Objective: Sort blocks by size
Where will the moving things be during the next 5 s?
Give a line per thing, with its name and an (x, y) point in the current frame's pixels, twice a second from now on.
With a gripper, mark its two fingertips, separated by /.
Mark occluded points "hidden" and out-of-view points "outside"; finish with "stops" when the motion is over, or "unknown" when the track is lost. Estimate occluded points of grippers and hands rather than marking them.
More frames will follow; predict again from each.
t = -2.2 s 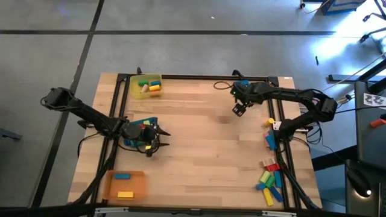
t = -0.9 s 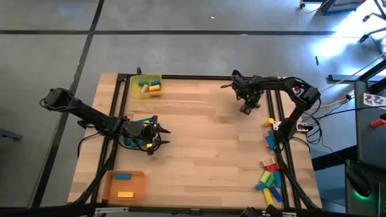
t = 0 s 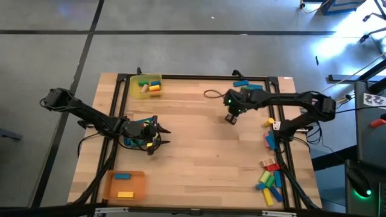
dark green block: hidden (203, 125) (196, 135) (190, 144) (189, 143) (188, 141) (188, 141) (188, 141) (187, 141) (178, 145) hidden
robot's left gripper: (171, 134)/(171, 142) (172, 134)/(172, 142) (181, 141)/(181, 149) (185, 137)/(184, 145) (186, 137)/(185, 145) (185, 136)/(185, 145) (186, 136)/(185, 144) (190, 139)/(189, 145) (190, 140)/(190, 143) (183, 143)/(183, 145) (153, 160)/(153, 162)
robot's right gripper: (230, 112)/(231, 110) (200, 128)/(200, 125) (187, 141)/(187, 138) (186, 145)/(186, 143) (184, 144)/(184, 141) (183, 143)/(184, 140) (183, 143)/(183, 140) (183, 143)/(183, 140) (183, 144)/(183, 141) (186, 153)/(186, 143) (189, 155)/(188, 144)

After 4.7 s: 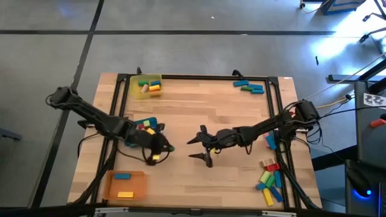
dark green block: (171, 148) hidden hidden hidden hidden hidden (122, 182) stops
robot's left gripper: (173, 148)/(173, 150) (142, 168)/(142, 170) (131, 182)/(130, 184) (128, 180)/(128, 183) (126, 179)/(126, 186) (132, 181)/(130, 188) (156, 153)/(155, 160) (171, 145)/(170, 153) (173, 139)/(172, 146) stops
robot's right gripper: (188, 155)/(187, 143) (189, 155)/(188, 143) (189, 155)/(188, 143) (189, 155)/(188, 143) (189, 155)/(189, 143) (189, 155)/(189, 143) (191, 150)/(192, 139) (205, 124)/(211, 115) (227, 98)/(236, 93) (240, 87)/(249, 85) (239, 88)/(248, 87)

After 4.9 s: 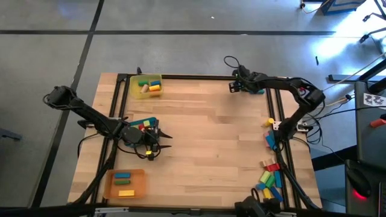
green cylinder block: hidden hidden hidden hidden hidden hidden hidden hidden hidden (194, 151) (175, 163)
robot's left gripper: (173, 139)/(172, 146) (173, 139)/(172, 146) (173, 139)/(172, 146) (173, 139)/(172, 146) (173, 139)/(172, 146) (173, 139)/(172, 146) (173, 139)/(172, 146) (173, 139)/(172, 146) (173, 139)/(172, 146) (171, 144)/(169, 154) (163, 160)/(161, 170)
robot's right gripper: (238, 87)/(247, 85) (233, 93)/(242, 92) (241, 95)/(250, 92) (242, 93)/(252, 93) (243, 93)/(252, 96) (241, 96)/(250, 98) (241, 97)/(246, 97) (237, 103)/(241, 102) (216, 126)/(219, 123) (196, 156)/(197, 152) (175, 167)/(175, 162)

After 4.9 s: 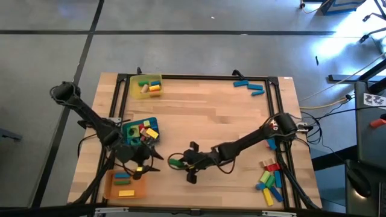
green cylinder block: (176, 163) (172, 164) (168, 164) (150, 171) hidden hidden hidden (119, 189) stops
robot's left gripper: (164, 160)/(161, 170) (166, 159)/(164, 169) (166, 163)/(166, 167) (156, 165)/(155, 169) (125, 173)/(124, 177) (121, 174)/(120, 180) (134, 168)/(132, 177) (157, 165)/(154, 174) (170, 159)/(167, 168) (175, 151)/(172, 159) (177, 140)/(175, 149)
robot's right gripper: (178, 166)/(179, 162) (169, 167)/(170, 162) (168, 167)/(169, 162) (171, 183)/(170, 173) (171, 182)/(171, 171) (172, 181)/(173, 170) (172, 181)/(173, 169) (171, 177)/(172, 166) (187, 159)/(190, 148) (201, 140)/(204, 130) (225, 104)/(233, 98)

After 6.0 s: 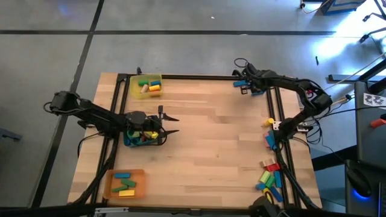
blue cylinder block: (258, 93) hidden hidden hidden hidden hidden hidden hidden hidden hidden (201, 134)
robot's right gripper: (256, 89)/(256, 89) (257, 91)/(257, 91) (250, 96)/(250, 96) (259, 94)/(260, 94) (255, 97)/(256, 97) (241, 109)/(241, 109) (234, 120)/(234, 120) (232, 121)/(238, 119) (229, 124)/(236, 122) (232, 124)/(234, 123) (210, 133)/(211, 132)

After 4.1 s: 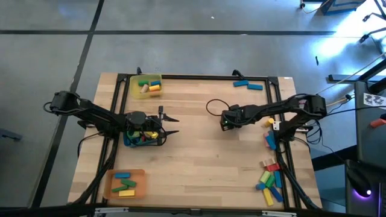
blue cylinder block: hidden hidden (201, 134) (189, 140) (182, 143) (181, 143) (169, 149) hidden hidden hidden hidden
robot's left gripper: (180, 122)/(179, 131) (180, 122)/(180, 131) (182, 125)/(181, 133) (183, 137)/(182, 146) (183, 138)/(181, 146) (182, 143)/(182, 144) (176, 147)/(175, 149) (145, 158)/(145, 160) (127, 168)/(127, 170) (121, 174)/(121, 176) (121, 173)/(121, 176)
robot's right gripper: (230, 124)/(236, 123) (229, 125)/(231, 124) (206, 136)/(207, 134) (190, 143)/(190, 141) (181, 146)/(181, 144) (181, 147)/(181, 144) (182, 157)/(182, 147) (183, 157)/(184, 146) stops

